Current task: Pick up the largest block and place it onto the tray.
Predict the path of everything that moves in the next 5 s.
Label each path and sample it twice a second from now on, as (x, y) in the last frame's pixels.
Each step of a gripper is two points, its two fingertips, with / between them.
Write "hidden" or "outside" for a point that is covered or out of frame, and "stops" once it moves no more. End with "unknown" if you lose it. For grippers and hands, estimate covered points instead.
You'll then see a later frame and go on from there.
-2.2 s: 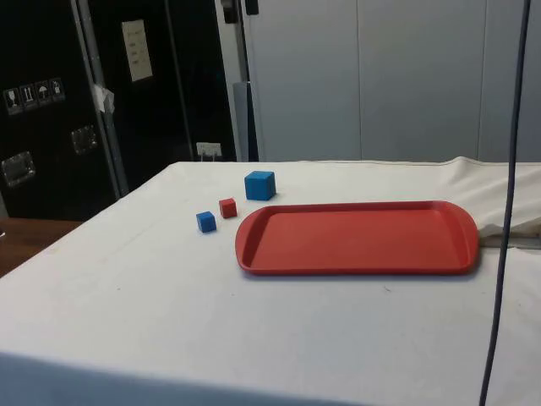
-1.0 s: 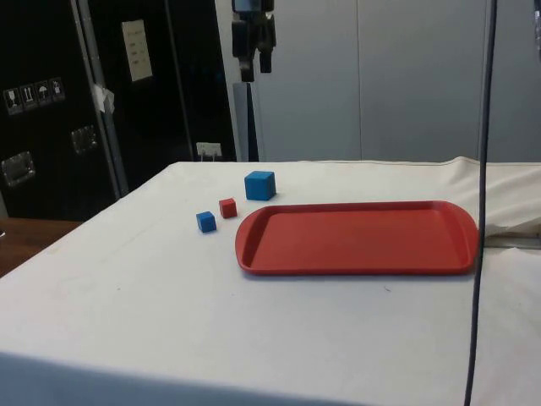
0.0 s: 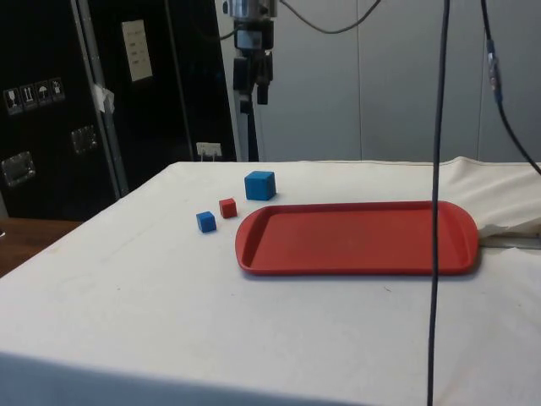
large blue cube: (260, 185) (260, 185) (260, 185) (260, 185) (260, 185) (260, 185) (260, 185) (260, 185) (260, 185) (259, 181) (258, 174)
robot gripper: (246, 113)/(263, 103) (246, 128)/(261, 119) (246, 144)/(260, 134) (247, 155)/(260, 145) (251, 163)/(265, 153) (253, 173)/(268, 161) (251, 179)/(268, 166) (251, 185)/(269, 172) (251, 188)/(267, 175) (251, 184)/(266, 172) (252, 178)/(263, 167)

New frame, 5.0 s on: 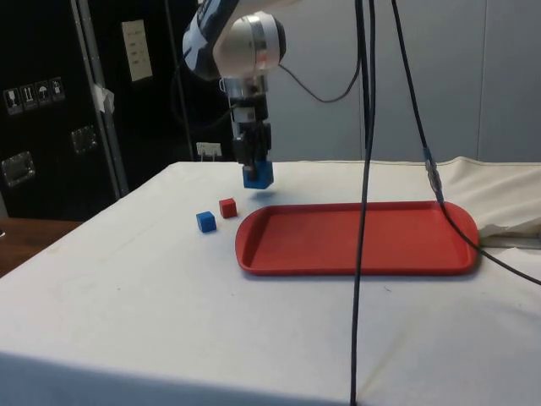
large blue cube: (258, 174) (251, 155) (243, 143) (247, 135) (248, 133) (251, 130) (255, 126) (256, 125) (255, 129) (255, 135) (256, 140)
robot gripper: (252, 178)/(263, 167) (245, 159)/(256, 148) (238, 147)/(249, 136) (242, 140)/(252, 129) (243, 137)/(252, 126) (246, 134)/(255, 123) (251, 131)/(259, 119) (252, 130)/(260, 118) (251, 134)/(258, 123) (252, 140)/(258, 128) (253, 145)/(259, 133)

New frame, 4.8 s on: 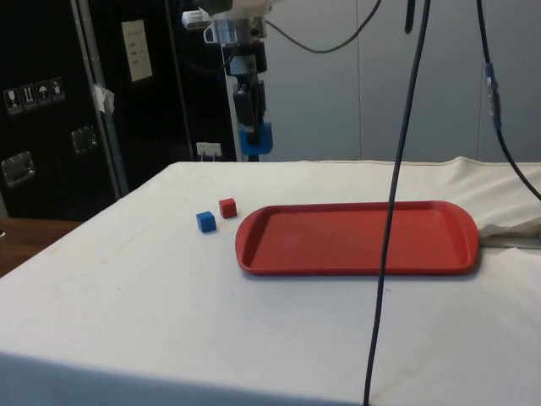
large blue cube: (256, 139) (256, 142) (253, 143) (250, 143) (255, 151) (259, 160) (268, 175) (282, 190) (300, 202) (313, 211) (321, 217)
robot gripper: (253, 143)/(259, 132) (253, 147)/(259, 135) (250, 148)/(256, 136) (247, 148)/(253, 136) (252, 156)/(257, 144) (257, 165)/(261, 152) (267, 181)/(269, 167) (281, 197)/(282, 182) (300, 210)/(299, 194) (314, 219)/(311, 202) (323, 226)/(319, 208)

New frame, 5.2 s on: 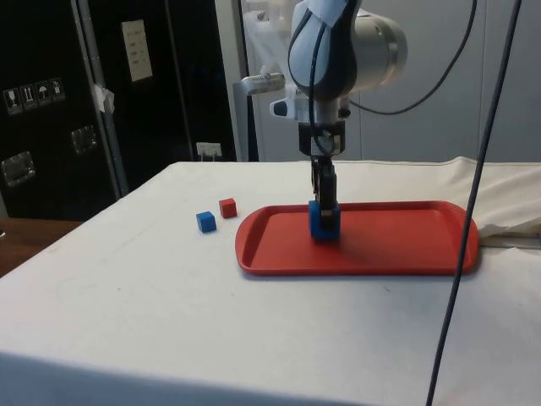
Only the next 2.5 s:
robot gripper: (327, 228)/(322, 210) (323, 223)/(316, 204) (303, 211)/(300, 194) (279, 195)/(279, 179) (256, 180)/(258, 166) (243, 171)/(246, 157)

